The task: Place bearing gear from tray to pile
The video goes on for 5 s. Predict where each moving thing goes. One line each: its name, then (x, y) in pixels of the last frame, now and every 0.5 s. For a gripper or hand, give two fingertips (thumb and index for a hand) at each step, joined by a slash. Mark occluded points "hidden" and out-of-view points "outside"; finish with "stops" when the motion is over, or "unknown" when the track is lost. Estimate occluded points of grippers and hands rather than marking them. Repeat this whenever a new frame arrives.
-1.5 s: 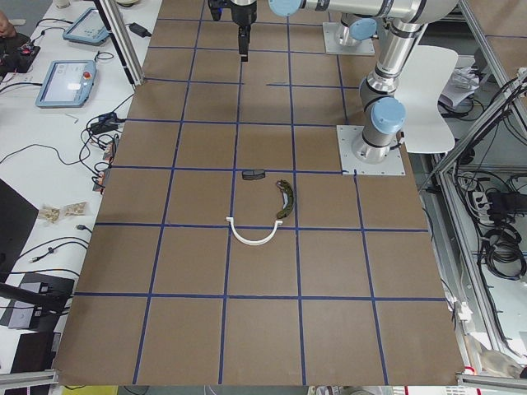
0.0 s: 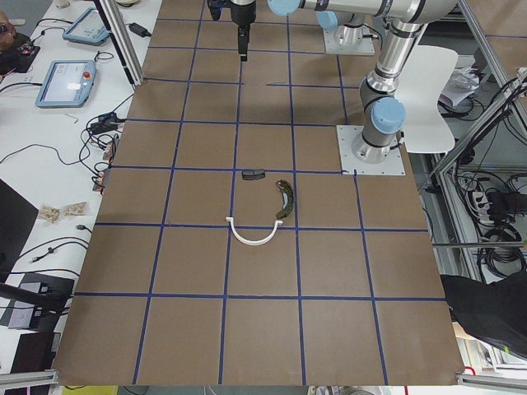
hand on the left: outside outside outside outside outside outside outside (460, 213)/(454, 216) (438, 169)/(434, 175) stops
hand on the right: outside outside outside (485, 197)/(488, 207) (481, 189)/(475, 202) (475, 179)/(467, 193) (467, 168)/(464, 181) (456, 154)/(458, 167) (431, 123)/(434, 134) (431, 128)/(435, 140) (431, 134)/(435, 146)
robot's right gripper: outside outside outside outside outside outside outside (247, 33)/(247, 31) (247, 69)/(248, 65) (243, 54)/(245, 44) outside

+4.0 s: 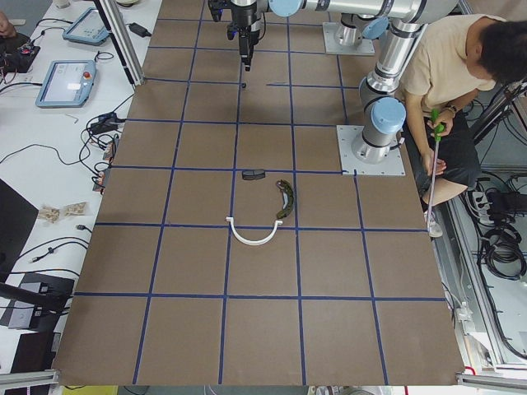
small black bearing gear: (244, 85) (244, 85) (244, 85) (244, 85) (244, 85) (244, 85) (242, 86) (240, 89) (237, 92) (237, 111) (240, 147)
hand on the left: (438, 169)/(434, 175) (439, 170)/(434, 176) (439, 171)/(435, 177) (441, 175)/(435, 181) (442, 182)/(436, 187) (442, 162)/(436, 168) (447, 132)/(443, 138) (458, 98)/(457, 102) (468, 64)/(471, 67) (473, 46)/(478, 49) (473, 46)/(478, 49)
hand on the right: (431, 123)/(434, 134) (431, 128)/(435, 140) (431, 134)/(435, 146) (432, 140)/(436, 151) (434, 145)/(437, 154) (436, 128)/(436, 138) (436, 119)/(435, 130) (435, 120)/(435, 131) stops
robot's left gripper: (245, 63)/(247, 45) (246, 63)/(247, 45) (245, 65)/(246, 48) (240, 78)/(240, 63) (240, 86)/(241, 72) (241, 90)/(241, 77) (244, 91)/(243, 81) (244, 88)/(244, 84) (240, 86)/(240, 83) (233, 116)/(234, 112) (234, 168)/(235, 163)
robot's right gripper: (247, 68)/(248, 64) (243, 56)/(245, 46) outside outside outside outside outside outside outside outside outside

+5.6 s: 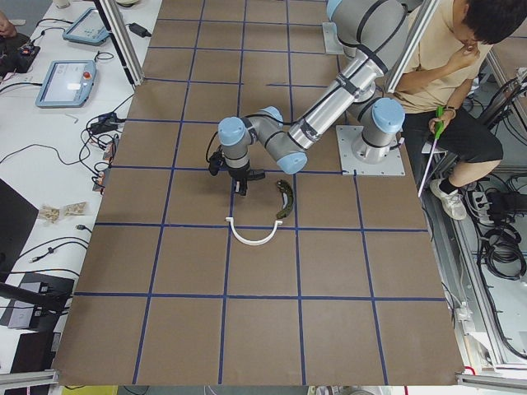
small black bearing gear: hidden hidden hidden hidden (248, 82) (248, 82) (248, 82) (248, 82) (246, 86) (240, 96) (235, 107)
hand on the left: (473, 46)/(478, 49) (472, 45)/(478, 47) (470, 48)/(476, 50) (454, 89)/(455, 94) (437, 129)/(433, 138) (436, 142)/(431, 150) (436, 151)/(431, 159) (436, 151)/(431, 159) (436, 152)/(431, 160) (436, 155)/(431, 162) (436, 158)/(431, 165)
hand on the right: (431, 122)/(433, 132) (431, 122)/(433, 132) (432, 122)/(433, 132) (434, 121)/(435, 132) (437, 119)/(437, 132) (449, 105)/(449, 115) (461, 89)/(463, 95) (461, 90)/(463, 96) (457, 97)/(460, 104) (445, 116)/(451, 126) (433, 135)/(441, 149)
robot's left gripper: (244, 196)/(245, 190) (232, 190)/(236, 175) (221, 155)/(226, 136) (223, 132)/(227, 115) (228, 104)/(230, 89) (240, 84)/(241, 70) (248, 85)/(248, 71) (249, 85)/(249, 74) (250, 84)/(250, 79) (247, 84)/(247, 81) (236, 105)/(237, 102)
robot's right gripper: outside (249, 28)/(251, 25) (245, 69)/(246, 66) (237, 50)/(242, 41) outside outside outside outside stops

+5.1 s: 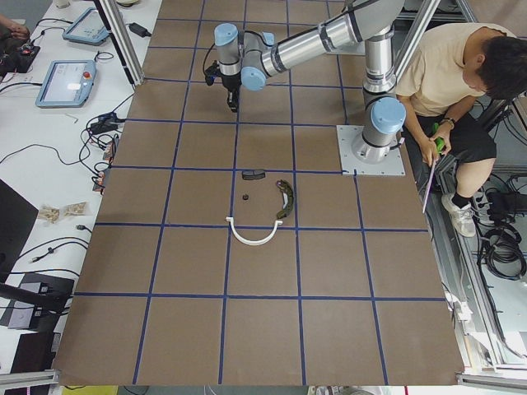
small black bearing gear: (234, 109) (236, 158) (237, 180) (238, 185) (240, 189) stops
hand on the left: (436, 158)/(431, 165) (461, 108)/(464, 113) (470, 90)/(476, 93) (469, 90)/(475, 93) (454, 123)/(454, 128) (439, 155)/(434, 162) (440, 156)/(434, 163) (438, 154)/(433, 161) (435, 151)/(431, 157) stops
robot's left gripper: (236, 112)/(236, 108) (239, 163)/(241, 159) (239, 186)/(240, 181) (239, 189)/(240, 184) (242, 191)/(243, 187) (244, 194)/(245, 189) (243, 193)/(244, 188) (243, 195)/(246, 184) (235, 166)/(239, 152) (233, 98)/(237, 84) (245, 53)/(247, 39)

